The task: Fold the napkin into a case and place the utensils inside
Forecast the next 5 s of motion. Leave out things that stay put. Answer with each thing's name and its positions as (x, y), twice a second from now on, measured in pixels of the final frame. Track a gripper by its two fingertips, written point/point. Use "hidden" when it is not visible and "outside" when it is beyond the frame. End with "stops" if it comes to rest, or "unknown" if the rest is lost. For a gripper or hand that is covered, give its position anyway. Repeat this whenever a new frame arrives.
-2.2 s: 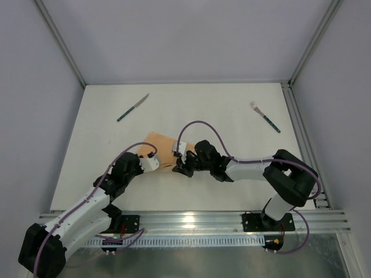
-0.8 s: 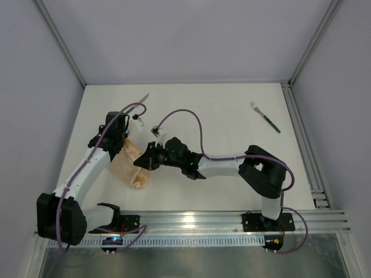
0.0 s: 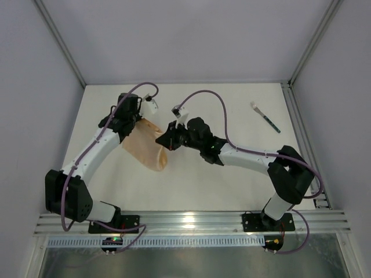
orange cloth napkin: (146, 145) (154, 145) (158, 158) (141, 155) (124, 151) (118, 149) (142, 139) (163, 132) (167, 132) (167, 141) (166, 150)
robot's left gripper: (121, 112)/(121, 112) (117, 126)/(117, 126) (121, 142)/(121, 142) (119, 135)/(119, 135) (98, 121)/(98, 121) (79, 122)/(79, 122) (97, 122)/(97, 122) (131, 122)/(131, 122) (145, 110)/(145, 110) (136, 143)/(136, 143) (128, 165)/(128, 165)
robot's right gripper: (157, 140)/(157, 140) (162, 143)/(162, 143) (168, 150)/(168, 150) (166, 147)/(166, 147) (127, 150)/(127, 150) (106, 158)/(106, 158) (139, 137)/(139, 137) (173, 127)/(173, 127) (187, 117)/(187, 117) (174, 161)/(174, 161) (168, 177)/(168, 177)

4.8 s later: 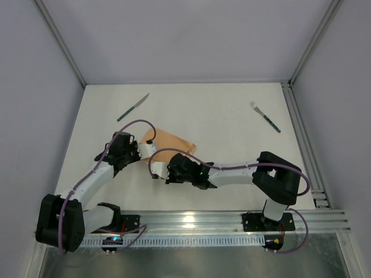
orange cloth napkin: (167, 148) (166, 153) (164, 157) (165, 157) (165, 156) stops
robot's left gripper: (131, 153)/(131, 153) (127, 163)/(128, 165) (125, 161)/(127, 171) (120, 161)/(124, 176) (117, 165)/(124, 177) (118, 151)/(125, 160) (125, 134)/(134, 145) (133, 150)/(141, 162) (136, 156)/(143, 169) (138, 155)/(145, 168) (145, 171)/(143, 190)
robot's right gripper: (169, 172)/(169, 172) (167, 180)/(168, 179) (166, 191)/(166, 177) (182, 142)/(191, 132) (189, 143)/(198, 140) (187, 149)/(192, 148) (195, 160)/(200, 159) (193, 166)/(200, 162) (194, 164)/(196, 162) (192, 167)/(196, 165) (193, 169)/(197, 166)

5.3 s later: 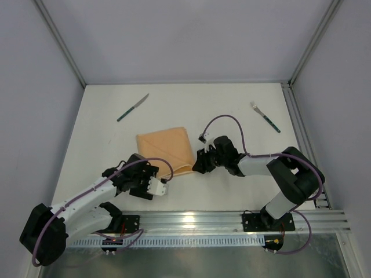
robot's left gripper: (147, 171)/(143, 189) (151, 176)/(150, 186) (150, 177)/(149, 184) (151, 177)/(151, 181) (148, 174)/(148, 174) (142, 180)/(142, 180) (142, 181)/(142, 181) (143, 180)/(143, 180) stops
robot's right gripper: (193, 168)/(197, 166) (193, 168)/(197, 165) (193, 168)/(197, 165) (193, 168)/(197, 165) (194, 169)/(199, 165) (192, 173)/(198, 169) (191, 170)/(198, 169) (185, 169)/(192, 168) (187, 170)/(190, 169) stops

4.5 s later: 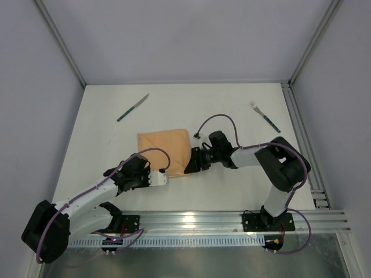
robot's left gripper: (143, 178)/(143, 178) (142, 177)/(142, 178) (143, 169)/(145, 185) (157, 167)/(159, 187) (171, 159)/(175, 176) (151, 166)/(153, 175) (142, 163)/(144, 171) (145, 164)/(145, 164) stops
robot's right gripper: (185, 172)/(189, 171) (186, 172)/(188, 171) (188, 173)/(188, 173) (187, 172)/(187, 172) (185, 167)/(185, 167) (186, 167)/(186, 167) (186, 167)/(186, 167) (186, 167)/(186, 167) (186, 167)/(189, 168) (193, 165)/(200, 163) (179, 176)/(185, 162)

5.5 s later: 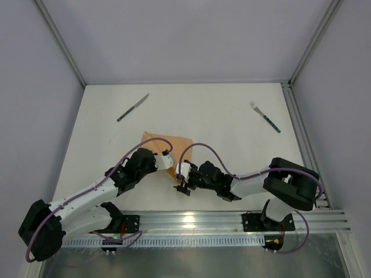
orange cloth napkin: (168, 155) (168, 154) (169, 154) (160, 156) (136, 158) (111, 160) (117, 163) (143, 162) (157, 162) (159, 161) (161, 161)
robot's left gripper: (147, 158)/(147, 158) (147, 159)/(147, 159) (145, 159)/(145, 159) (135, 146)/(135, 146) (111, 129)/(111, 129) (85, 122)/(85, 122) (102, 123)/(102, 123) (145, 131)/(145, 131) (163, 129)/(163, 130) (163, 118)/(163, 123) (133, 119)/(139, 127)
robot's right gripper: (173, 185)/(178, 169) (175, 178)/(180, 168) (182, 173)/(182, 172) (168, 171)/(168, 171) (138, 166)/(138, 166) (104, 168)/(104, 168) (109, 167)/(109, 167) (162, 165)/(162, 165) (176, 164)/(176, 164) (179, 170)/(179, 170) (184, 168)/(184, 168)

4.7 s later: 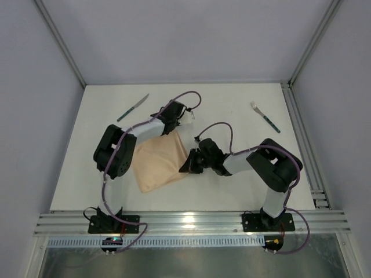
orange cloth napkin: (159, 161) (162, 161) (165, 161) (167, 162) (171, 167) (171, 162) (171, 160) (169, 159) (169, 159) stops
robot's left gripper: (160, 116)/(162, 122) (135, 138)/(142, 146) (141, 149)/(144, 152) (148, 152)/(148, 152) (161, 158)/(161, 158) (147, 152)/(147, 152) (147, 147)/(148, 148) (143, 143)/(146, 147) (140, 142)/(145, 148) (135, 139)/(141, 145) (141, 145)/(147, 152)
robot's right gripper: (180, 170)/(180, 170) (186, 169)/(186, 169) (187, 170)/(187, 170) (189, 169)/(189, 169) (189, 168)/(189, 168) (190, 168)/(194, 169) (198, 162)/(211, 162) (186, 135)/(196, 136) (182, 133)/(188, 134) (184, 136)/(185, 136) (195, 143)/(195, 143)

